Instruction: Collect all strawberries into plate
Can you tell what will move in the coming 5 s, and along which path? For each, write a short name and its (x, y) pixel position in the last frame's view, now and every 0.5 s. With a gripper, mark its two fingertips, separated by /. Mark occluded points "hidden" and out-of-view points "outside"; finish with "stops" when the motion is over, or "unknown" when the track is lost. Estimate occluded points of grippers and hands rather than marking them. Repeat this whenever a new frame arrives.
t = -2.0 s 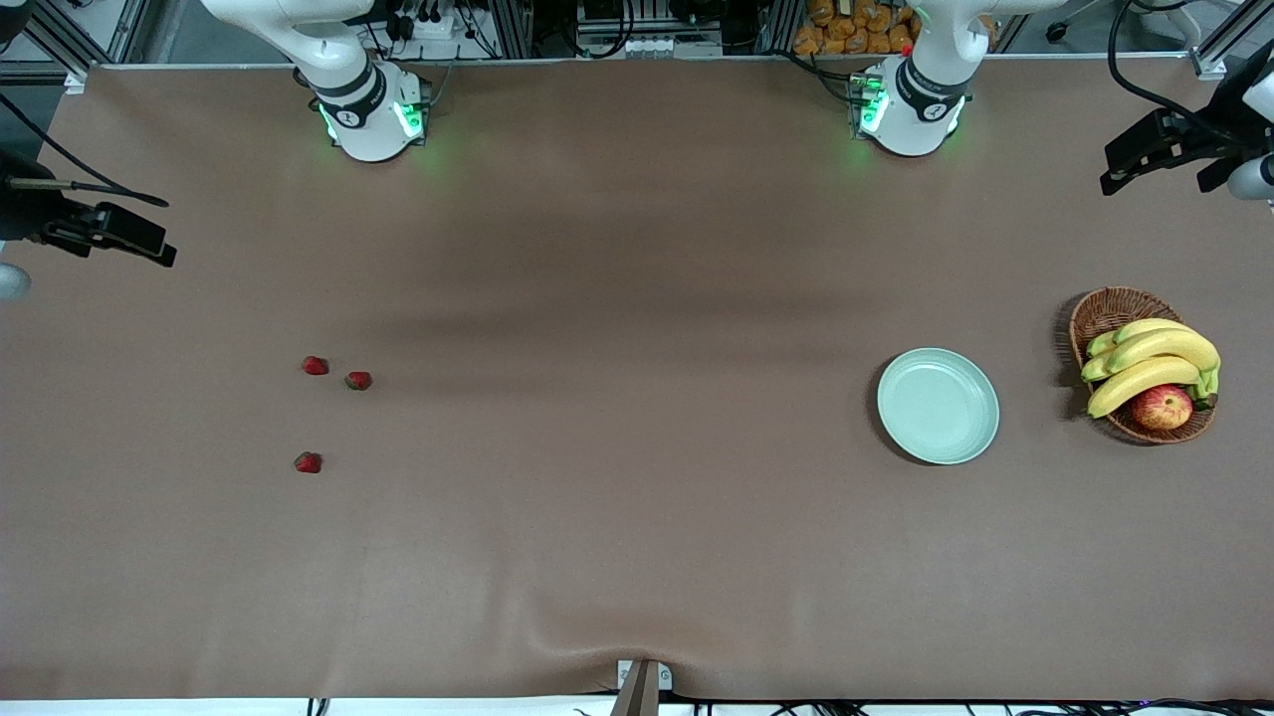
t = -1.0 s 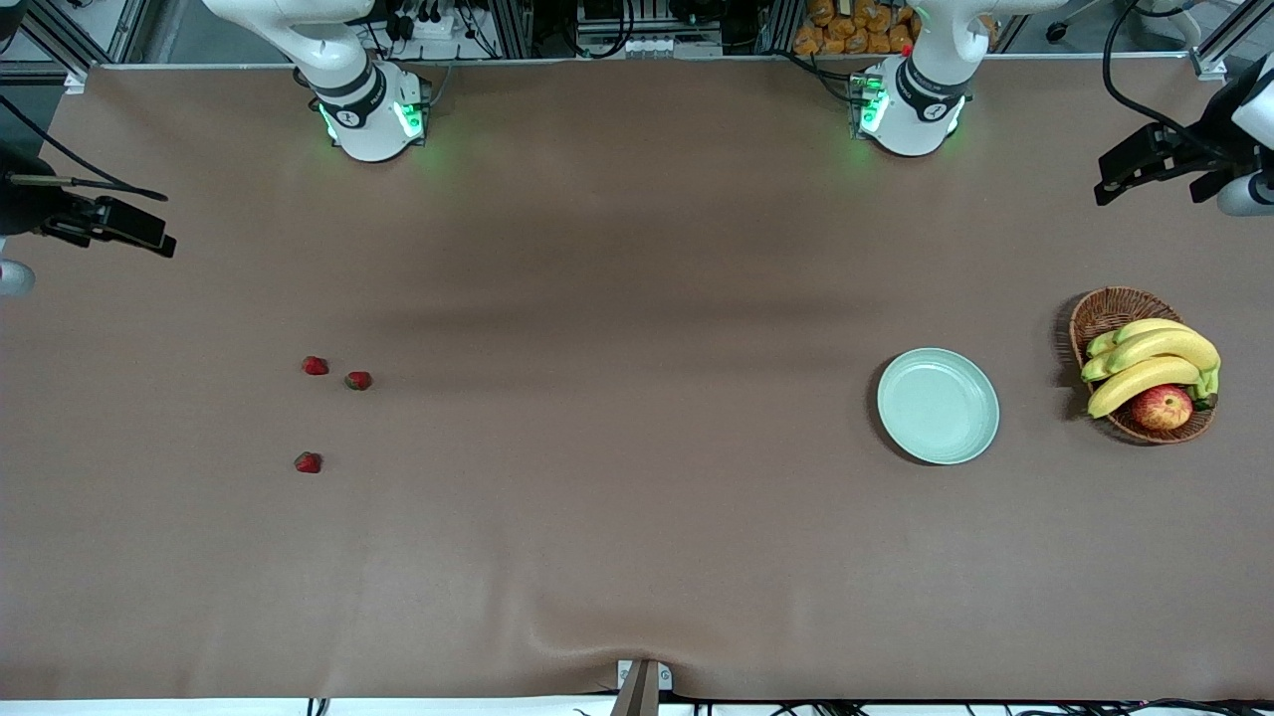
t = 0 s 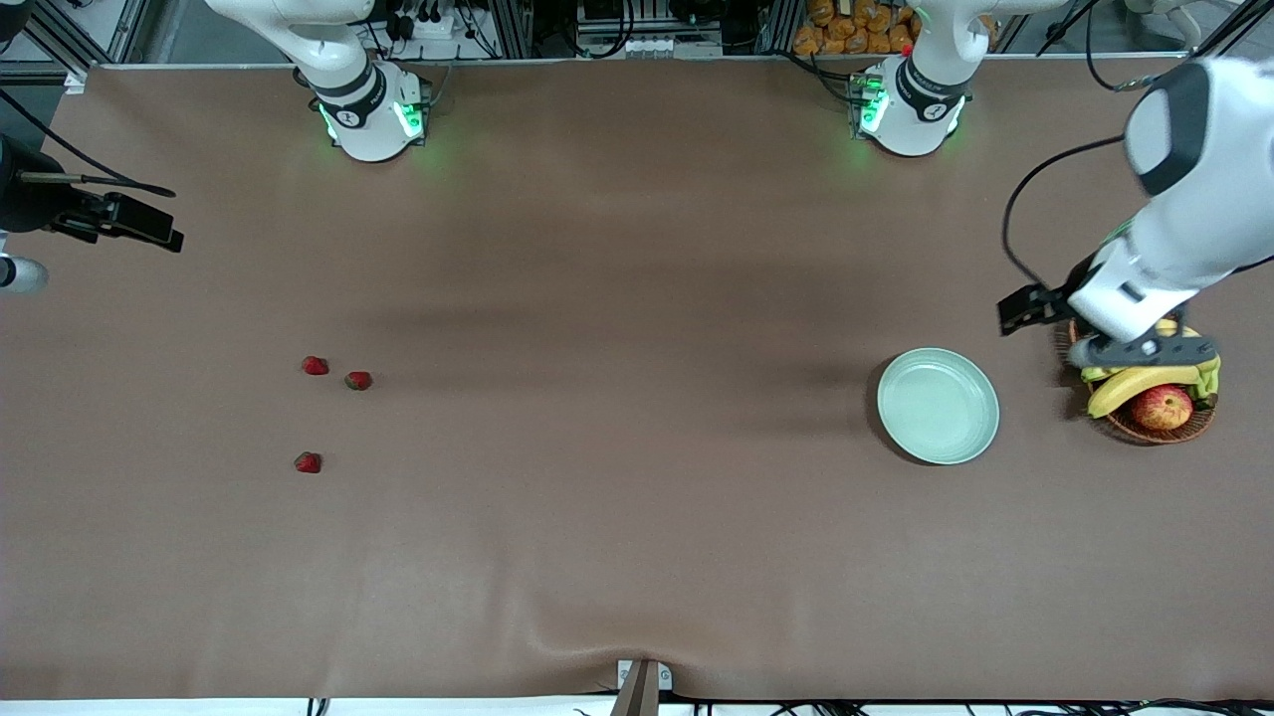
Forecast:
robot's left gripper: (1008, 326)/(1078, 324) (902, 363)/(969, 363) (802, 387)/(865, 384) (760, 397)/(820, 389) (754, 404)/(813, 395) (793, 419)/(853, 404) (825, 423)/(885, 405) (835, 411)/(895, 392) (843, 395)/(905, 376) (860, 369)/(922, 348) (884, 361)/(944, 341)
robot's right gripper: (103, 236)/(179, 244) (105, 236)/(182, 243) (107, 238)/(184, 245) (192, 334)/(258, 339) (279, 395)/(333, 400) (306, 381)/(356, 386) (324, 375)/(366, 379) (340, 375)/(365, 377) (406, 405)/(421, 407) (605, 371)/(620, 373) (677, 374)/(693, 377)

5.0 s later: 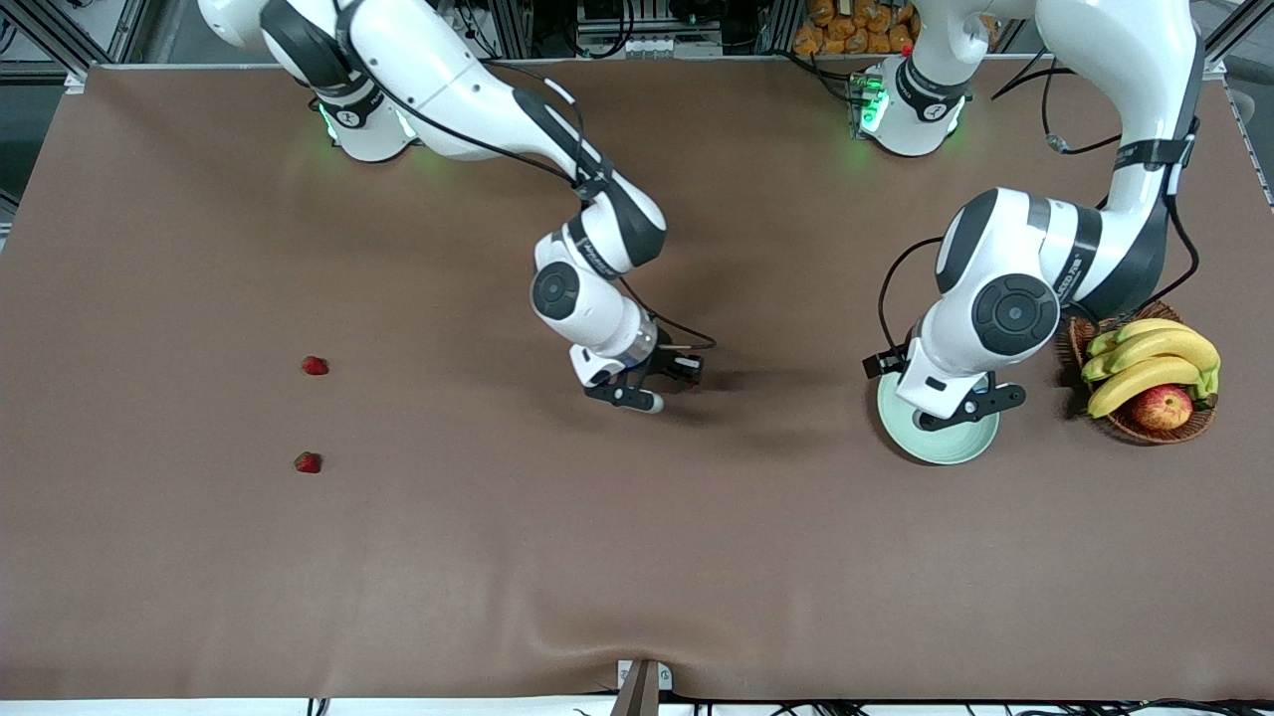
robot's left gripper: (884, 362)/(944, 342) (831, 374)/(885, 354) (780, 373)/(834, 355) (702, 381)/(753, 366) (697, 401)/(742, 386) (705, 398)/(745, 386) (715, 396)/(736, 389) (765, 413)/(785, 406) (904, 405)/(925, 401) (934, 401)/(969, 395) (880, 399)/(936, 389)
robot's right gripper: (680, 375)/(695, 378) (701, 378)/(722, 381) (660, 405)/(703, 416) (529, 432)/(574, 449) (366, 451)/(418, 461) (262, 459)/(315, 461) (260, 472)/(313, 472) (275, 470)/(324, 470) (297, 468)/(314, 466) (418, 465)/(433, 463) (609, 416)/(624, 418)

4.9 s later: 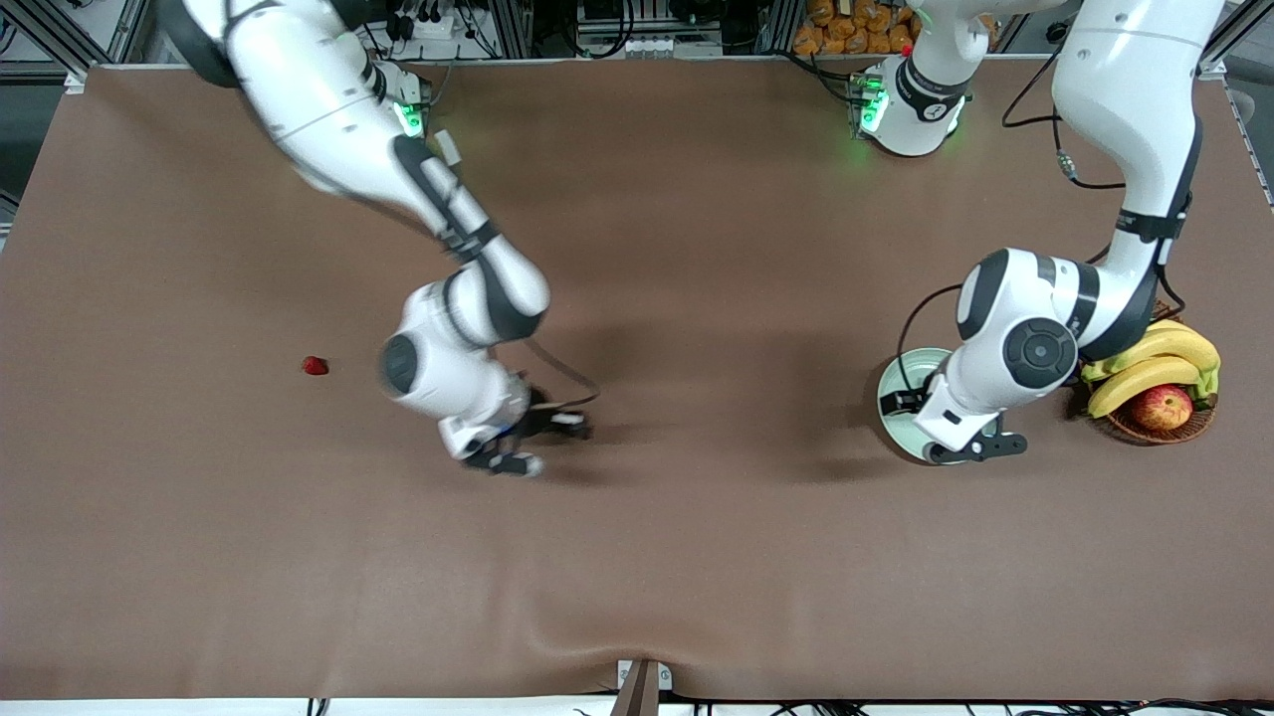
red strawberry: (315, 366) (315, 366) (315, 366) (315, 366) hidden hidden (315, 366) hidden hidden hidden (537, 424)
robot's left gripper: (897, 403)/(953, 394) (823, 388)/(876, 372) (769, 394)/(820, 374) (734, 406)/(783, 384) (692, 403)/(737, 382) (705, 403)/(742, 390) (711, 399)/(733, 392) (758, 423)/(776, 417) (873, 411)/(892, 408) (916, 400)/(955, 395) (852, 402)/(907, 392)
robot's right gripper: (575, 431)/(589, 432) (672, 398)/(687, 400) (681, 395)/(706, 401) (613, 429)/(652, 448) (415, 431)/(463, 449) (303, 398)/(351, 404) (289, 371)/(339, 372) (278, 362)/(324, 360) (299, 356)/(321, 355) (332, 405)/(348, 403) (543, 415)/(557, 414)

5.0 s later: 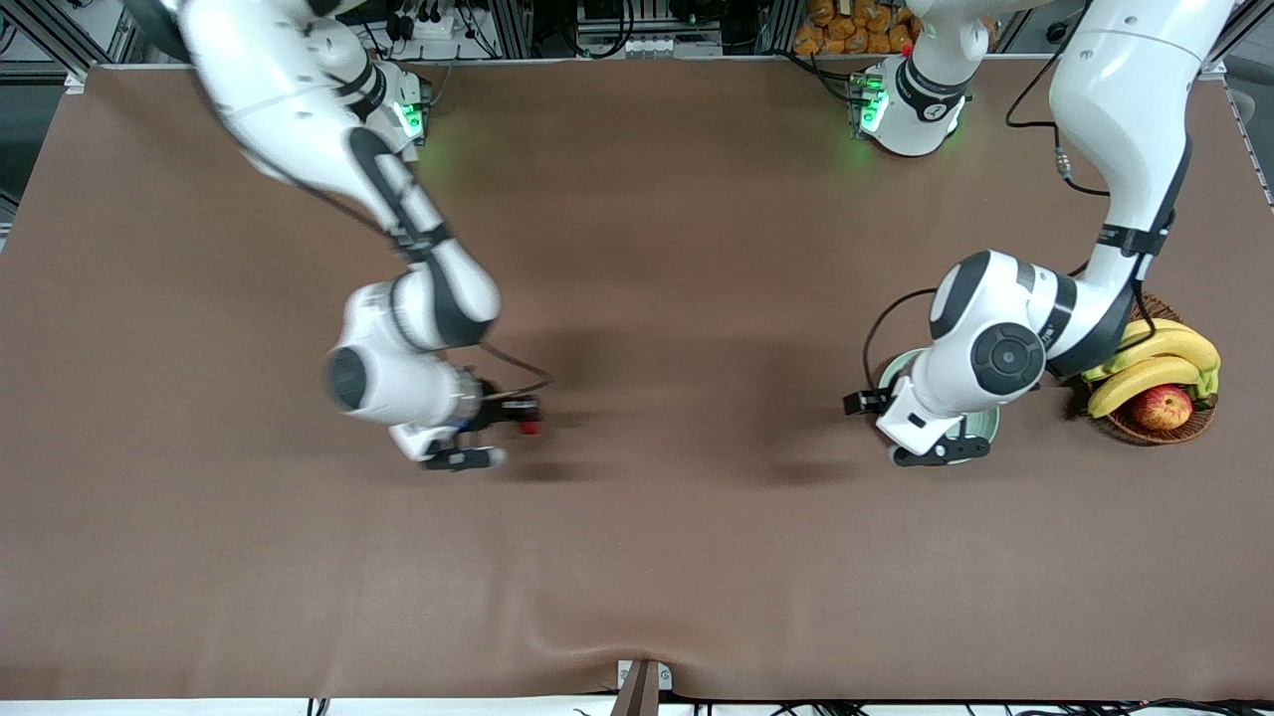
red strawberry: (528, 426) (624, 407) (689, 394) hidden hidden hidden hidden hidden hidden hidden hidden
robot's left gripper: (859, 403)/(915, 394) (788, 392)/(841, 377) (742, 398)/(790, 380) (715, 407)/(759, 383) (664, 412)/(704, 384) (676, 417)/(714, 390) (684, 402)/(709, 385) (711, 405)/(726, 395) (856, 399)/(874, 391) (931, 397)/(953, 391) (911, 412)/(968, 397)
robot's right gripper: (525, 415)/(539, 414) (652, 390)/(667, 390) (682, 385)/(700, 385) (640, 402)/(687, 406) (509, 405)/(562, 410) (345, 371)/(410, 375) (159, 316)/(229, 317) (75, 288)/(150, 296) (64, 307)/(140, 313) stops

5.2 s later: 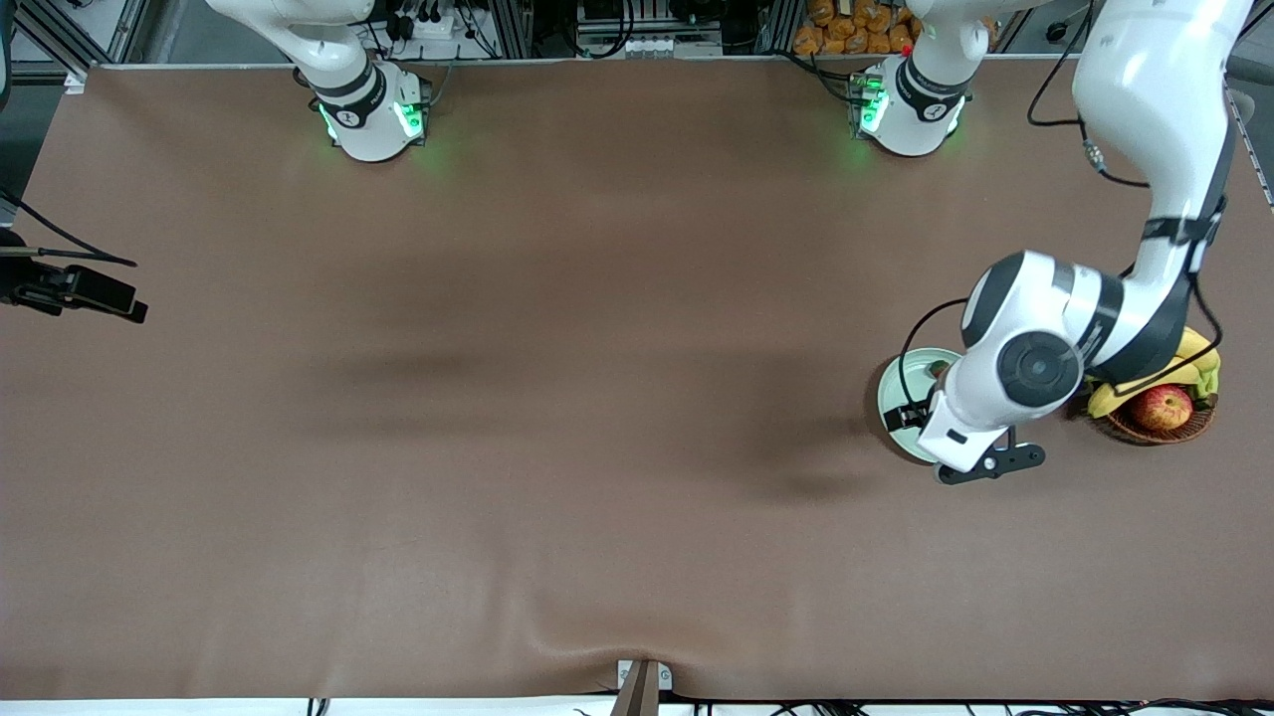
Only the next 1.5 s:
robot's left gripper: (907, 416)/(966, 401) (934, 394)/(1002, 377) (1016, 325)/(1095, 311) (1069, 278)/(1153, 269)
robot's right gripper: (67, 308)/(142, 315) (65, 307)/(141, 315) (66, 300)/(141, 308) (82, 286)/(155, 292)

